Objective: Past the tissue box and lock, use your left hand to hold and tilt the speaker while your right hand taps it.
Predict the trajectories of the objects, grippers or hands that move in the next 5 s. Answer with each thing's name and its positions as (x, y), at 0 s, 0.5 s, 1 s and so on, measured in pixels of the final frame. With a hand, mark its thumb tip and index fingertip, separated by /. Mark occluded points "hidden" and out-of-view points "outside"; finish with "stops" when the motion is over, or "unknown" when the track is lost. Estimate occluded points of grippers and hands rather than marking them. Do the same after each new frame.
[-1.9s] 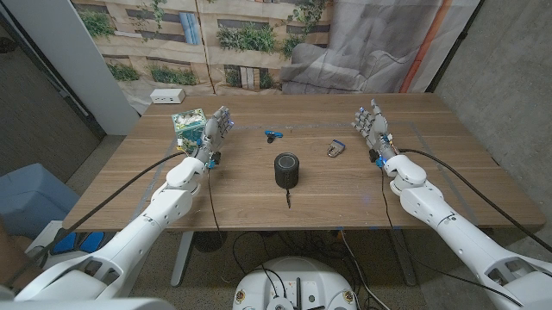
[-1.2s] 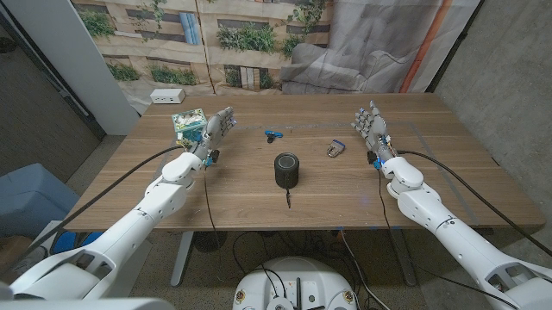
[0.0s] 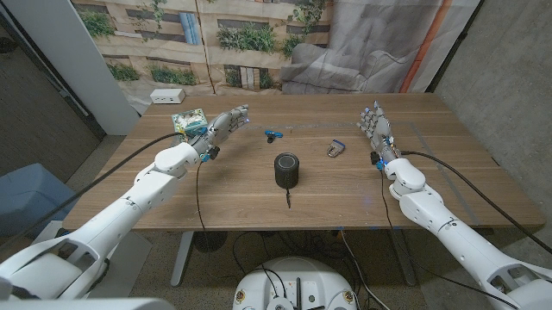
left robot hand: (248, 120)/(247, 105) (251, 125)/(252, 111) (254, 131)/(256, 117) (258, 137)/(261, 123) (261, 143)/(266, 128) (262, 149)/(272, 133) (259, 161)/(278, 140) (260, 167)/(283, 145) (263, 168)/(287, 148) (269, 171)/(294, 151) (274, 176)/(299, 156)
right robot hand: (376, 102)/(366, 108) (375, 104)/(365, 111) (374, 106)/(365, 113) (373, 108)/(365, 115) (369, 108)/(363, 115) (368, 111)/(364, 117) (370, 113)/(365, 120) (372, 115)/(367, 121) (372, 117)/(367, 124) (374, 120)/(369, 126) (376, 121)/(370, 127)

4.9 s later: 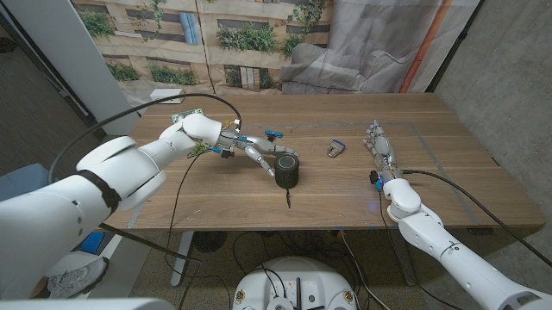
black cylindrical speaker: (286, 171) (287, 171) (288, 171) (289, 171) (290, 170) (291, 163) (291, 153) (295, 146) (302, 142) (309, 138) (313, 137)
left robot hand: (273, 176)/(298, 155) (277, 178)/(302, 159) (280, 182)/(304, 163) (283, 183)/(302, 162) (286, 183)/(299, 158) (288, 177)/(298, 149) (289, 168)/(297, 137) (294, 160)/(295, 131) (302, 152)/(297, 127) (309, 145)/(303, 127) (313, 141)/(308, 128)
right robot hand: (376, 121)/(370, 127) (378, 122)/(372, 128) (379, 124)/(373, 130) (380, 126)/(373, 132) (380, 126)/(373, 132) (381, 123)/(374, 129) (382, 116)/(375, 122) (383, 108)/(377, 115) (383, 103)/(376, 110) (379, 102)/(374, 107) (374, 102)/(370, 107)

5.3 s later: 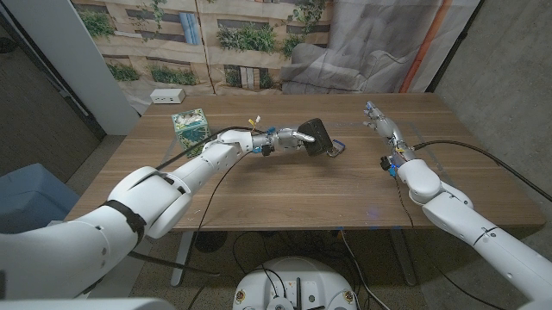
left robot hand: (314, 139)/(310, 130) (315, 138)/(313, 133) (315, 136)/(316, 136) (315, 136)/(317, 139) (315, 136)/(317, 140) (316, 137)/(317, 140) (317, 138)/(319, 141) stops
right robot hand: (369, 102)/(366, 107) (364, 103)/(363, 106) (358, 105)/(361, 105) (353, 108)/(358, 105) (346, 112)/(354, 107) (339, 116)/(347, 109) (335, 120)/(342, 112) (330, 124)/(337, 115) (326, 127)/(333, 117) (324, 127)/(330, 118) (322, 127)/(328, 119)

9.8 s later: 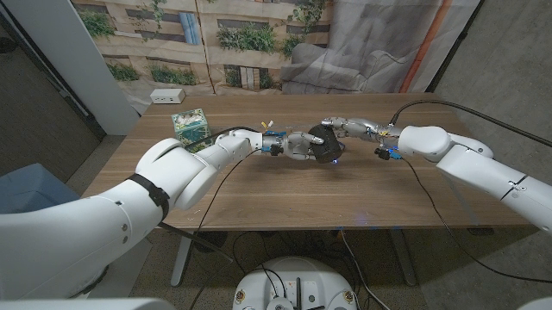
black cylindrical speaker: (325, 144) (323, 143) (319, 140) (315, 141) (310, 142) (306, 142) (302, 143) (300, 144) (298, 146) (296, 150) (295, 153)
left robot hand: (323, 141)/(325, 143) (323, 141)/(323, 142) (318, 139)/(318, 138) (315, 143)/(313, 134) (311, 146)/(308, 131) (307, 150)/(304, 127) (304, 153)/(300, 127) (303, 156)/(299, 127) (300, 160)/(297, 129) (298, 164)/(297, 132) (298, 167)/(294, 135)
right robot hand: (322, 122)/(327, 120) (324, 117)/(328, 114) (329, 108)/(335, 107) (336, 105)/(339, 106) (343, 102)/(343, 106) (350, 98)/(348, 106) (352, 99)/(349, 107) (354, 100)/(352, 107) (357, 100)/(355, 109) (362, 101)/(357, 110) (364, 102)/(360, 112)

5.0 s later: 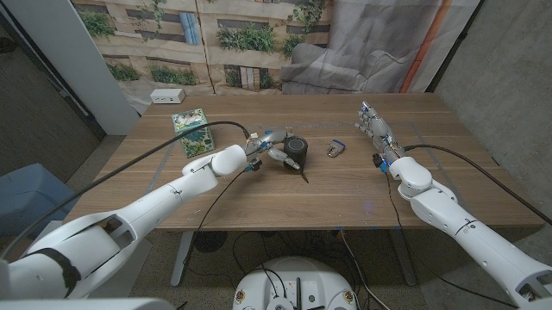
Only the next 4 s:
left robot hand: (298, 167)/(294, 135) (296, 170)/(291, 139) (296, 170)/(291, 140) (295, 169)/(291, 140) (293, 165)/(293, 138) (291, 166)/(296, 137) (287, 164)/(290, 135) (284, 158)/(284, 132) (280, 148)/(277, 127)

